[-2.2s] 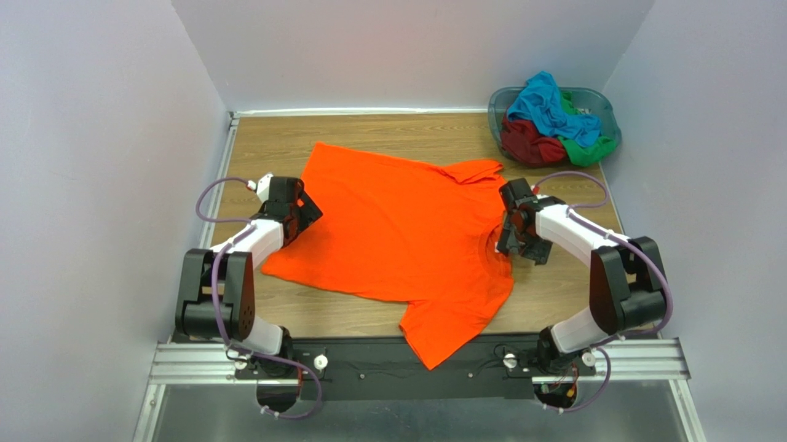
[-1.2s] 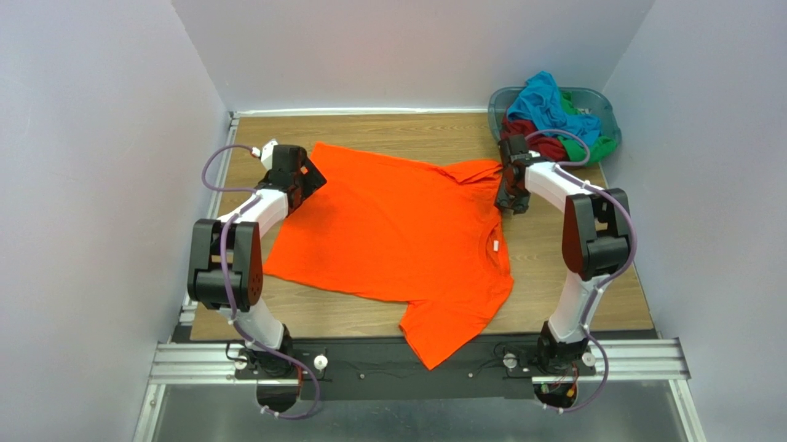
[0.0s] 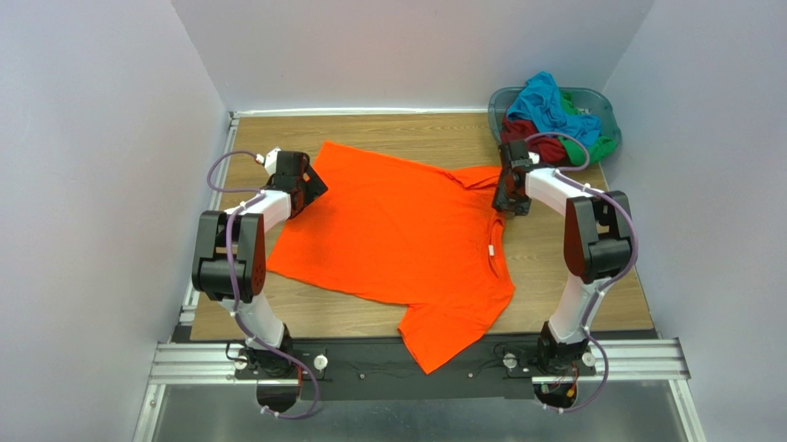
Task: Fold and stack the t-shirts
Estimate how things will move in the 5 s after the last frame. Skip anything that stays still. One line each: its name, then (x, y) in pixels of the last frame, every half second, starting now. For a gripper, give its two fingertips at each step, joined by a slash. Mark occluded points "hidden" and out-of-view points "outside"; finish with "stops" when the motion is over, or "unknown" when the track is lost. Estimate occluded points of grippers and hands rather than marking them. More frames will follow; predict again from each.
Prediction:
orange t-shirt: (401, 242) (406, 243) (408, 243) (408, 243) (408, 243) (408, 243) (407, 242) (406, 242) (406, 242) (406, 242) (408, 223)
left gripper: (315, 200)/(327, 190) (310, 203)/(322, 193) (305, 201)/(317, 192) (308, 189)/(322, 177) (331, 206)/(346, 196) (336, 213)/(350, 203) (333, 216)/(348, 206) (327, 226)/(342, 216) (325, 196)/(339, 185) (342, 165)/(357, 155) (343, 174)/(358, 166)
right gripper: (494, 207)/(499, 210) (510, 223)/(516, 227) (520, 220)/(534, 225) (503, 189)/(520, 194) (467, 191)/(484, 195) (470, 184)/(478, 186) (467, 158)/(473, 160) (456, 133)/(471, 136) (456, 156)/(475, 160) (451, 167)/(470, 171) (443, 137)/(460, 144)

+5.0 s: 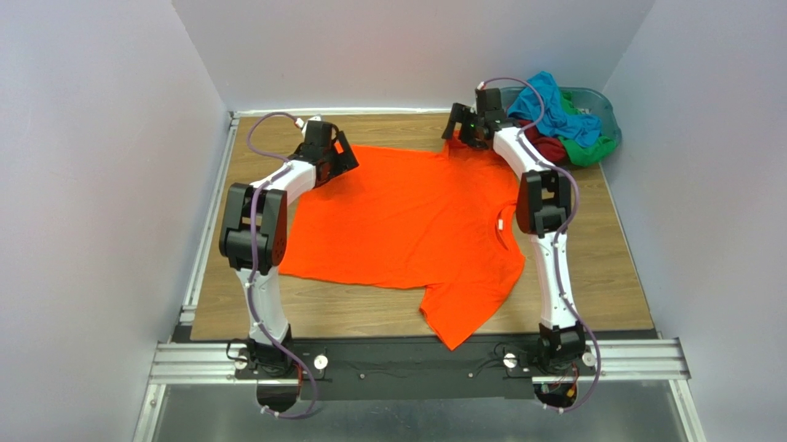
left gripper: (343, 174)/(358, 166) (331, 184)/(346, 176) (326, 189)/(341, 180) (326, 189)/(341, 180) (326, 189)/(341, 180) (325, 189)/(340, 180) (312, 192)/(327, 182) (307, 180)/(321, 170) (311, 172)/(325, 162) (315, 166)/(330, 157) (316, 156)/(331, 147)
right gripper: (443, 138)/(460, 144) (435, 107)/(453, 118) (440, 128)/(457, 138) (430, 130)/(448, 139) (422, 120)/(440, 130) (427, 109)/(445, 120) (440, 146)/(457, 153) (452, 169)/(469, 173) (453, 176)/(469, 180) (449, 167)/(465, 171) (451, 161)/(467, 165)

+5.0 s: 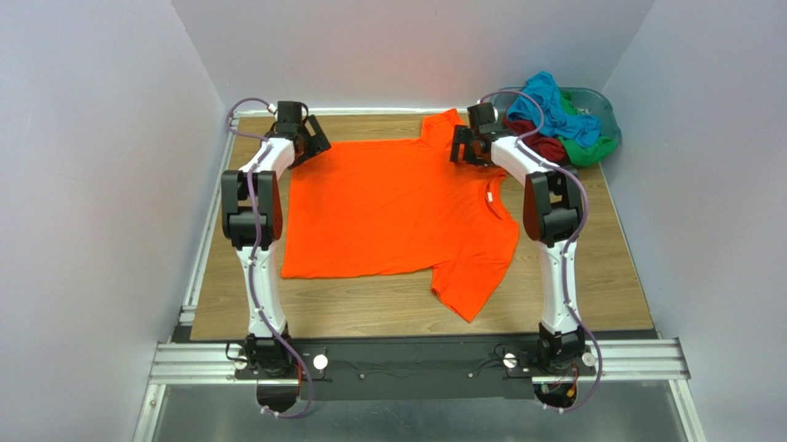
left gripper: (316, 156)/(331, 147) (295, 194)/(310, 180) (332, 257)/(344, 242) (320, 266)/(331, 250) (307, 271)/(315, 258) (306, 270)/(311, 262) (306, 270)/(311, 262) (306, 270)/(311, 262) (305, 270)/(310, 262) (304, 271)/(309, 263) (309, 254)/(314, 246)
right gripper: (451, 161)/(467, 165) (466, 166)/(483, 169) (481, 203)/(499, 210) (481, 209)/(498, 215) (482, 210)/(499, 216) (481, 214)/(498, 220) (443, 285)/(462, 281) (445, 317)/(462, 309) (459, 315)/(467, 311) (470, 322)/(476, 318) (455, 284)/(461, 281)

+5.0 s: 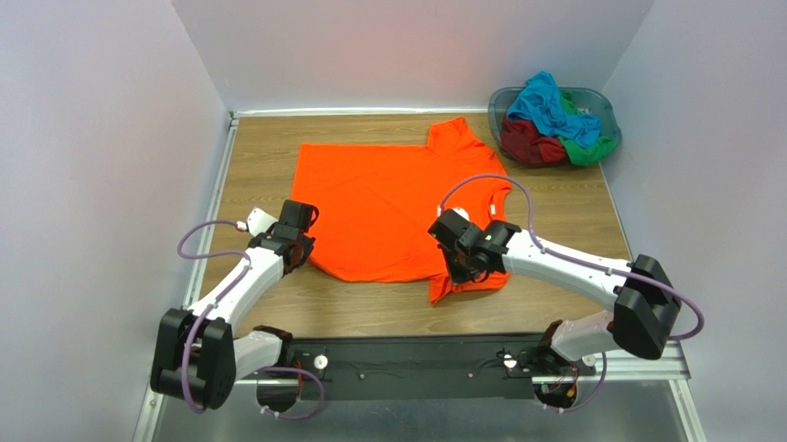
orange t-shirt: (406, 211) (406, 204) (406, 196) (405, 193) stops
left gripper: (309, 254)/(314, 246) (311, 238)/(316, 230) (304, 226)/(309, 217) (301, 220)/(306, 211) (301, 214)/(306, 205) (303, 196)/(314, 180) (304, 203)/(317, 189) (311, 208)/(324, 196) (312, 214)/(326, 203) stops
right gripper: (455, 284)/(461, 281) (461, 242)/(467, 241) (462, 218)/(469, 217) (464, 203)/(470, 201) (461, 191)/(467, 190) (454, 179)/(465, 178) (451, 196)/(468, 196) (443, 212)/(459, 210) (442, 214)/(455, 212) (446, 214)/(454, 211) (447, 205)/(454, 203)

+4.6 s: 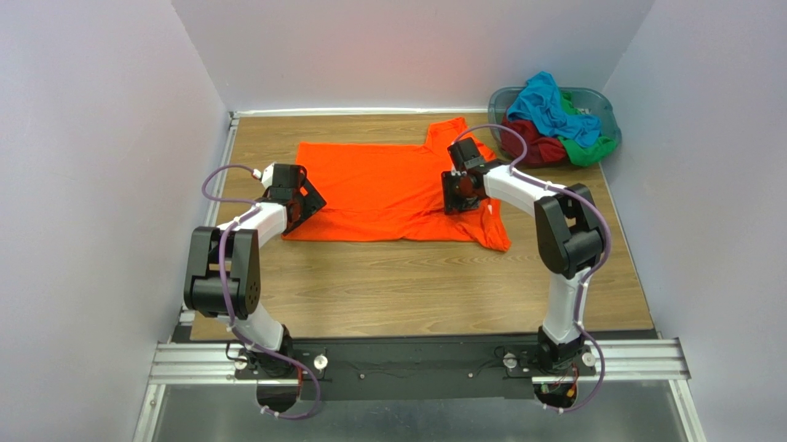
right gripper: (446, 214)/(454, 211) (448, 203)/(454, 201) (447, 198)/(452, 197) (443, 189)/(448, 188) (433, 190)/(439, 188) (422, 193)/(438, 186) (443, 203)/(463, 202) (462, 226)/(479, 226) (476, 229)/(489, 229) (488, 233)/(495, 233) (492, 231)/(499, 231)

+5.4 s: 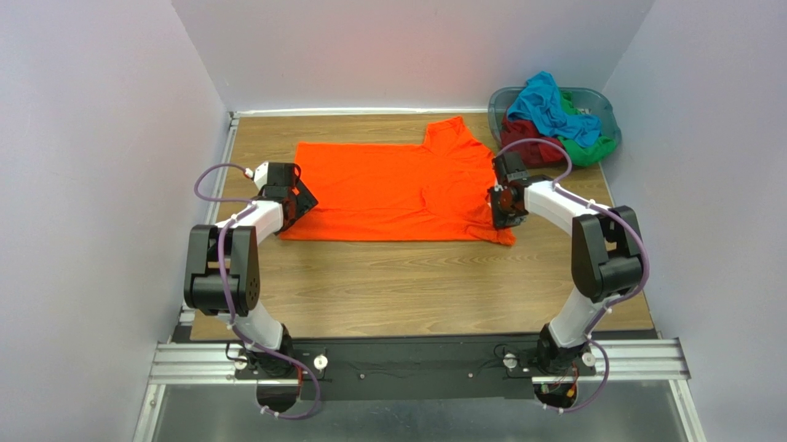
orange t-shirt: (401, 189) (401, 189) (401, 189) (401, 190) (401, 210) (401, 227) stops
left gripper: (306, 212)/(317, 203) (299, 206)/(312, 194) (311, 194)/(326, 182) (319, 207)/(333, 196) (313, 235)/(326, 223) (308, 253)/(320, 240) (304, 260)/(315, 246) (286, 206)/(300, 189) (297, 161)/(310, 149) (302, 165)/(316, 154) (303, 178)/(316, 167)
right gripper: (494, 228)/(502, 228) (491, 211)/(507, 211) (468, 210)/(487, 211) (461, 223)/(480, 224) (465, 246)/(485, 248) (468, 257)/(489, 261) (471, 256)/(492, 259) (484, 192)/(505, 199) (488, 184)/(507, 191) (490, 189)/(508, 195) (490, 191)/(507, 196)

